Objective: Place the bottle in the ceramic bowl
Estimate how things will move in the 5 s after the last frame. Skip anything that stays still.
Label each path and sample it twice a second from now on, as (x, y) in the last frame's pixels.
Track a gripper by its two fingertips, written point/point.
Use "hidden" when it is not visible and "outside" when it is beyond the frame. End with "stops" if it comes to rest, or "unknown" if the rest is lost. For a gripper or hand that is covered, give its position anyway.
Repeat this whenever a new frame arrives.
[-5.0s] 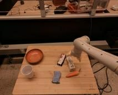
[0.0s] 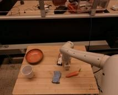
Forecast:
small white bottle: (67, 63) (64, 62) (62, 61) (59, 60) (57, 59) (55, 58) (52, 57) (50, 56) (47, 55) (45, 54) (43, 53)
robot's right gripper: (66, 64)/(65, 64) (64, 63)/(64, 63) (62, 62)/(61, 62) (59, 60)/(58, 61) (57, 59)/(56, 59) (55, 58)/(54, 58) (52, 57)/(51, 57) (50, 56)/(50, 56) (47, 55)/(47, 56) (45, 55)/(45, 55) (45, 55)/(44, 55)

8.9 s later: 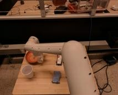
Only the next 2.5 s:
small white bottle: (41, 57) (41, 57) (41, 57) (38, 56) (35, 56) (33, 55)
robot's right gripper: (47, 56)/(36, 59) (48, 55)/(36, 56) (47, 56)/(36, 56) (44, 55)/(33, 56) (43, 55)/(31, 56) (41, 56)/(29, 57)

